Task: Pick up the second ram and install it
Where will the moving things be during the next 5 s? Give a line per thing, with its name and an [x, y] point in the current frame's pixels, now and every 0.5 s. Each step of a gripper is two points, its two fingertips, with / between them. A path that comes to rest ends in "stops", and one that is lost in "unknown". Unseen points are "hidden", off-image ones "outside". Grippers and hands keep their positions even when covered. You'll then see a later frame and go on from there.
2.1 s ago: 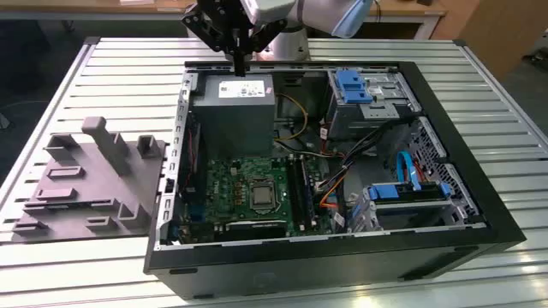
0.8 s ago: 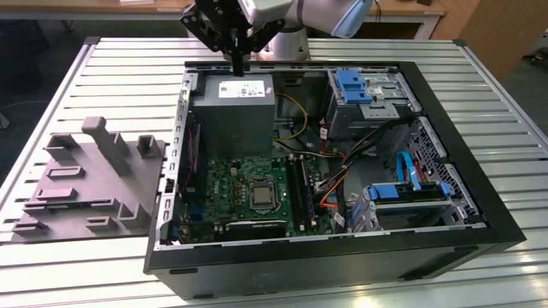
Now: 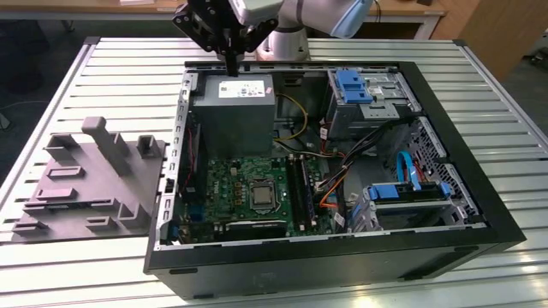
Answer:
gripper: [235, 75]/[235, 75] [229, 75]/[229, 75] [223, 75]/[223, 75] [218, 76]/[218, 76] [213, 76]/[213, 76] [206, 76]/[206, 76] [199, 76]/[199, 76] [192, 76]/[192, 76] [185, 76]/[184, 76] [176, 76]/[175, 76] [166, 77]/[166, 77]

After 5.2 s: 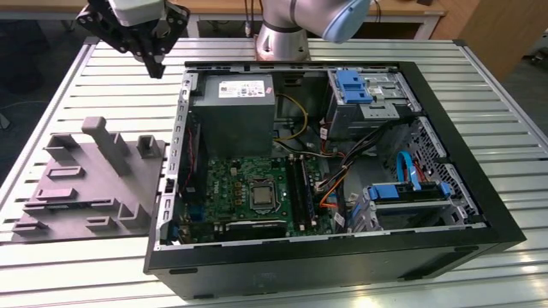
gripper: [162, 77]/[162, 77] [153, 77]/[153, 77] [144, 77]/[144, 77] [135, 77]/[135, 77] [126, 77]/[125, 77] [116, 78]/[116, 78] [106, 78]/[106, 78] [96, 78]/[96, 78] [86, 78]/[86, 78] [75, 79]/[74, 79] [65, 80]/[65, 80]

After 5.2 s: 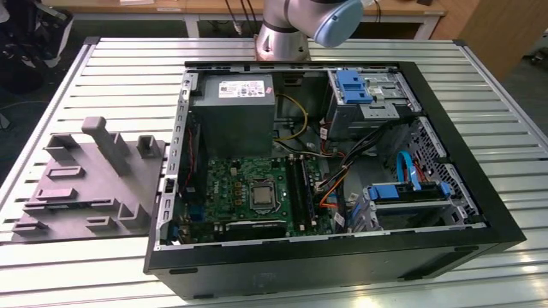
gripper: [62, 81]/[61, 81] [53, 85]/[53, 85] [48, 87]/[48, 87] [48, 87]/[48, 87] [48, 91]/[48, 91] [48, 96]/[48, 96] [47, 101]/[47, 101] [46, 107]/[46, 107] [45, 113]/[45, 113] [45, 119]/[45, 119] [46, 124]/[45, 124]

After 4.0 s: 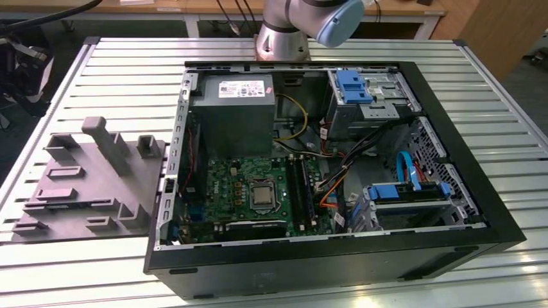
gripper: [45, 113]/[45, 113] [45, 119]/[45, 119] [46, 124]/[45, 124] [46, 129]/[46, 129] [45, 134]/[45, 134] [43, 139]/[43, 139] [42, 145]/[42, 145] stops

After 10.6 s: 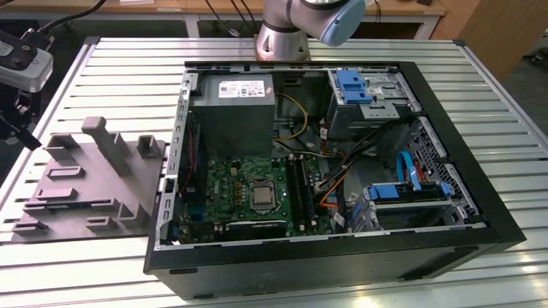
gripper: [37, 147]/[37, 147] [36, 147]/[36, 148] [36, 148]/[36, 148] [35, 148]/[35, 148] [35, 149]/[35, 149] [36, 151]/[35, 151] [36, 152]/[36, 152] [36, 152]/[36, 152] [38, 151]/[38, 151] [39, 156]/[39, 156] [39, 162]/[39, 162]

